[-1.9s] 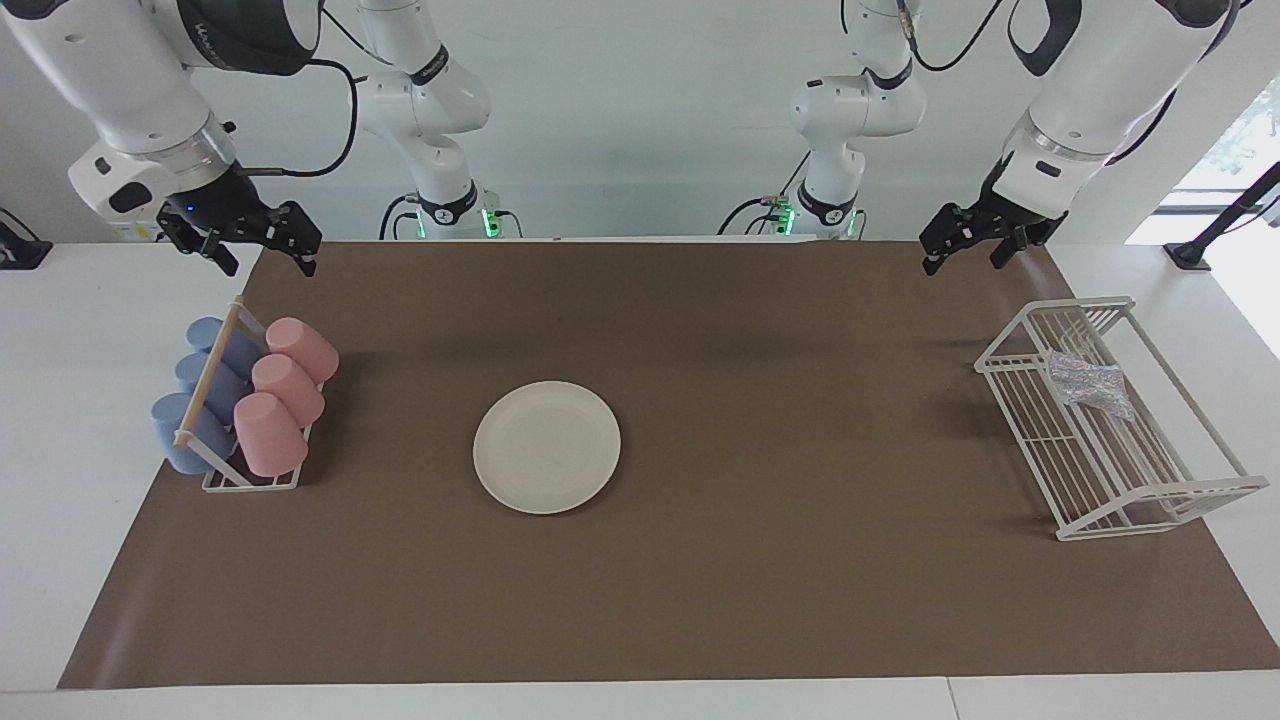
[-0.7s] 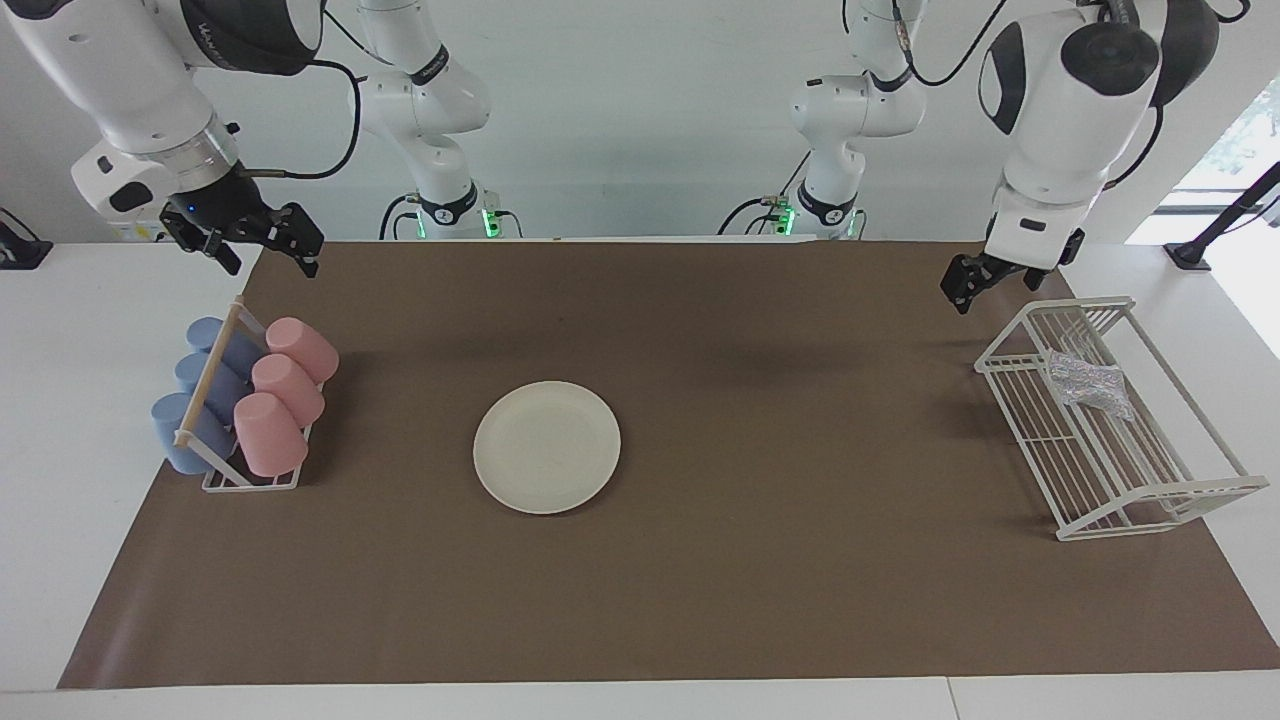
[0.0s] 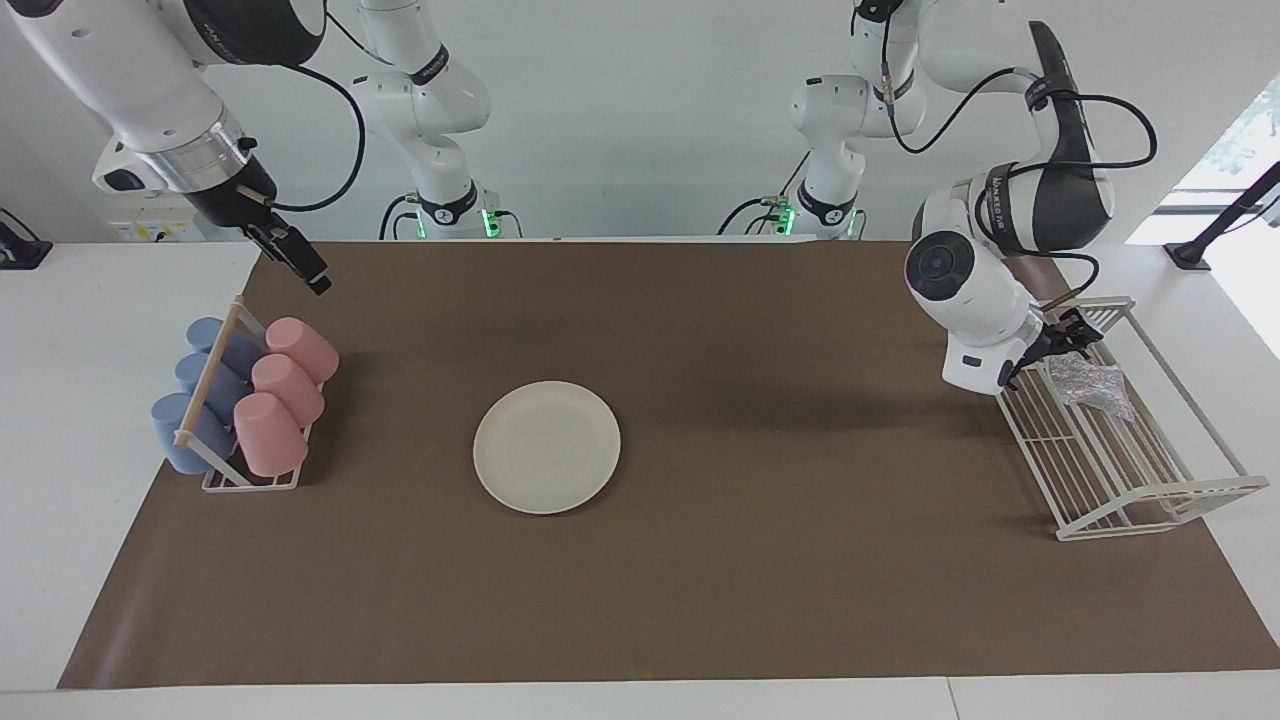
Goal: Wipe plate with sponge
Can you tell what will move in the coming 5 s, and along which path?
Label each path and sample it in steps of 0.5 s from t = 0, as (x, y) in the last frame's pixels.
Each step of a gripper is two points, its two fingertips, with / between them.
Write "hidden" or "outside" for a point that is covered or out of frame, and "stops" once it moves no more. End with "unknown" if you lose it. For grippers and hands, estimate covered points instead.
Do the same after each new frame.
silvery mesh sponge: (1088, 384) (1088, 384) (1088, 384) (1096, 390) (1037, 372) (894, 332) (806, 294) (750, 278) (704, 264) (682, 254) (676, 254)
robot's left gripper: (1020, 383)/(1085, 353) (1033, 390)/(1091, 356) (1055, 387)/(1092, 365) (1072, 380)/(1075, 378) (1019, 355)/(1022, 352) (886, 318)/(888, 317) (815, 275)/(816, 276) (753, 249)/(753, 250) (721, 243)/(721, 245) (698, 237)/(698, 239) (693, 237)/(693, 238)
robot's right gripper: (280, 257)/(321, 291) (304, 254)/(314, 301) (317, 249)/(317, 299) (355, 243)/(348, 297) (397, 237)/(393, 291) (492, 236)/(479, 288) (544, 228)/(529, 278) (559, 222)/(548, 271) (600, 222)/(594, 267) (662, 227)/(657, 267) (660, 231)/(655, 271)

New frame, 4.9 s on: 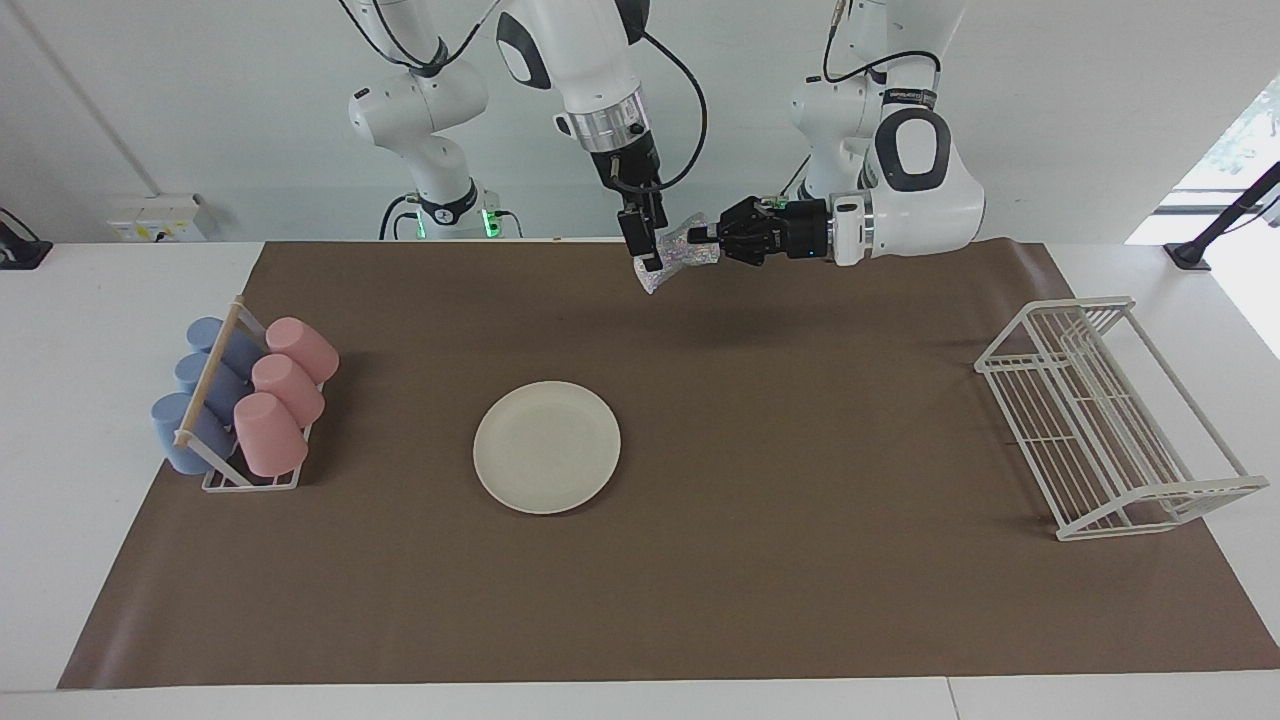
silvery mesh sponge: (676, 254) (676, 254) (676, 254) (678, 254) (651, 287) (597, 389) (565, 422) (543, 432) (539, 435) (568, 427) (539, 434)
robot's left gripper: (693, 237)/(693, 238) (693, 236)/(693, 238) (694, 236)/(694, 238) (694, 236)/(695, 239) (698, 216)/(705, 241) (743, 249)/(767, 276) (797, 278)/(834, 295) (859, 304)/(907, 313) (876, 316)/(923, 320) stops
robot's right gripper: (661, 230)/(655, 270) (664, 231)/(661, 270) (667, 248)/(668, 268) (671, 259)/(671, 264) (650, 281)/(650, 285) (580, 413)/(580, 417) (574, 423)/(575, 427) (517, 444)/(519, 448) (562, 432)/(563, 436) (556, 436)/(558, 440) (518, 446)/(520, 449)

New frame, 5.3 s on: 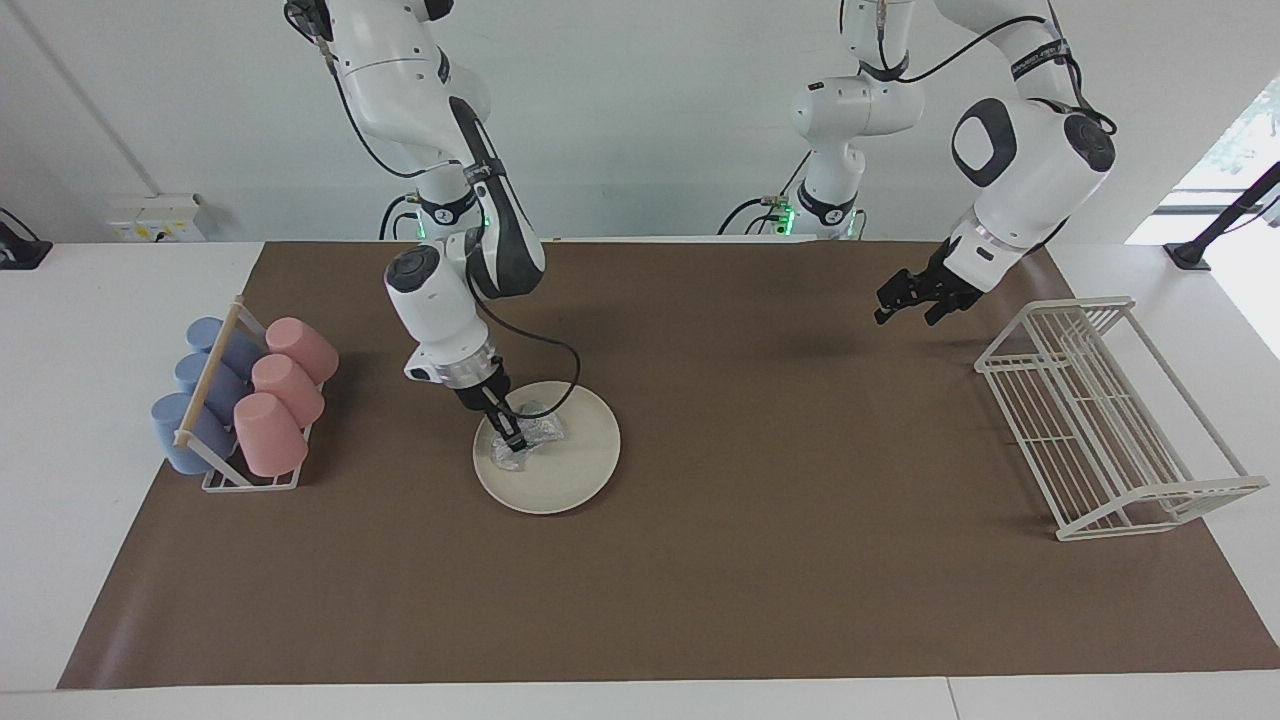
silvery mesh sponge: (524, 438) (567, 422) (584, 392) (611, 344) (640, 294) (675, 273) (670, 276) (670, 276) (670, 277) (677, 284) (716, 309)
robot's left gripper: (881, 320)/(927, 321) (881, 320)/(927, 321) (882, 323)/(929, 323) (820, 314)/(857, 317) (748, 277)/(767, 291) (723, 260)/(732, 280) (702, 252)/(708, 274) (689, 269)/(692, 277) (690, 272)/(690, 273) (698, 277)/(699, 278) (736, 304)/(737, 304)
robot's right gripper: (517, 445)/(519, 449) (560, 429)/(562, 432) (571, 402)/(572, 406) (601, 355)/(602, 359) (630, 297)/(632, 302) (662, 278)/(663, 282) (659, 280)/(660, 285) (658, 280)/(659, 285) (652, 277)/(654, 291) (588, 260)/(600, 305) (465, 275)/(502, 311)

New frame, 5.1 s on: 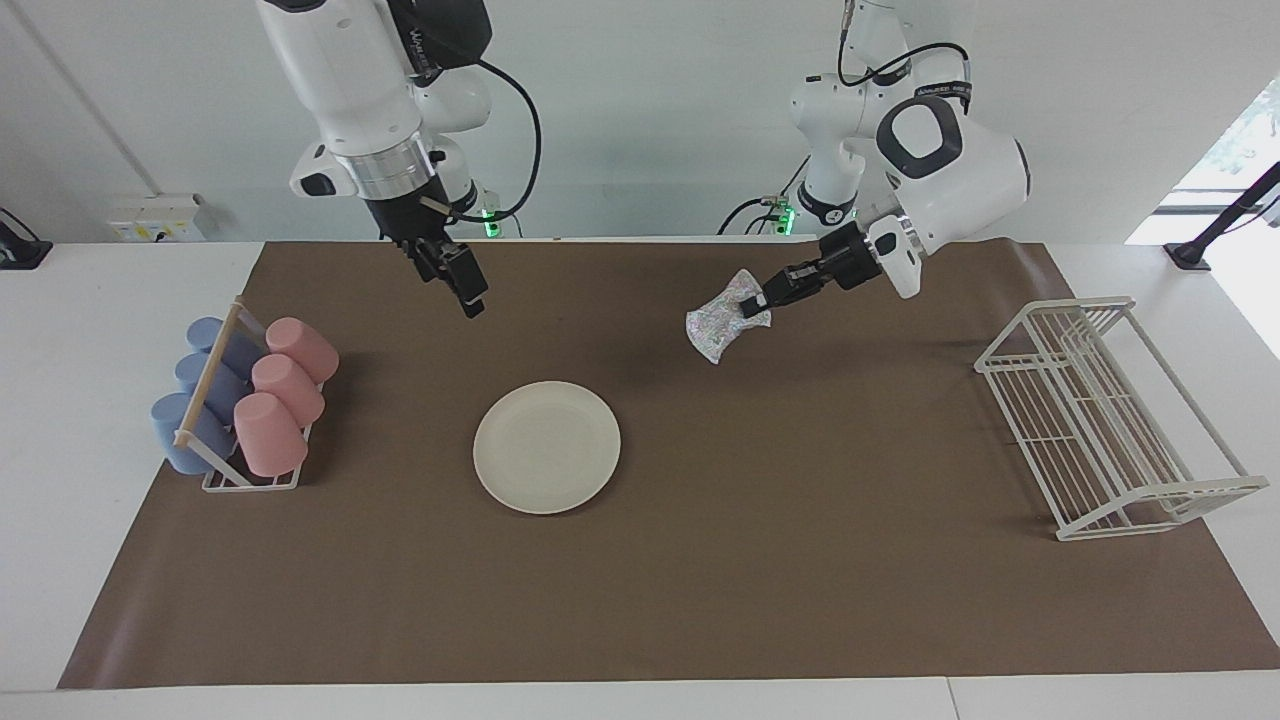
silvery mesh sponge: (726, 316) (763, 333) (842, 342) (1031, 344) (1098, 340) (1101, 382) (1099, 392) stops
robot's left gripper: (747, 311)/(748, 312) (801, 333)/(802, 333) (897, 341)/(900, 340) (1021, 330)/(1024, 329) (1104, 340)/(1107, 338) (1078, 390)/(1082, 389) (1076, 394)/(1082, 390) (1050, 408)/(1100, 374) (1035, 405)/(1096, 370) (1024, 366)/(1091, 332) (997, 297)/(1057, 273)
robot's right gripper: (429, 280)/(471, 313) (351, 271)/(408, 291) (288, 273)/(357, 279) (270, 266)/(346, 262) (257, 257)/(333, 253) (251, 254)/(327, 251) stops

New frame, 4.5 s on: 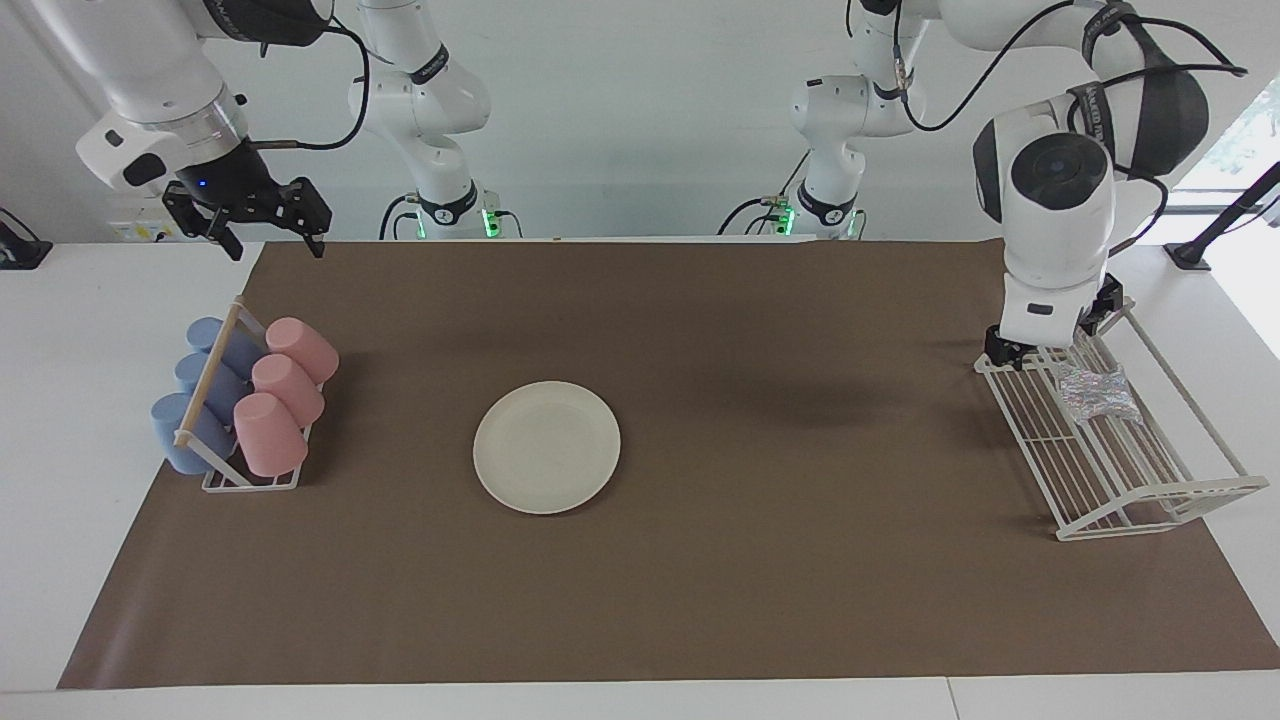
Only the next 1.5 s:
robot's left gripper: (1021, 362)/(1087, 330) (994, 294)/(1054, 270) (961, 258)/(1023, 248) (936, 251)/(998, 243)

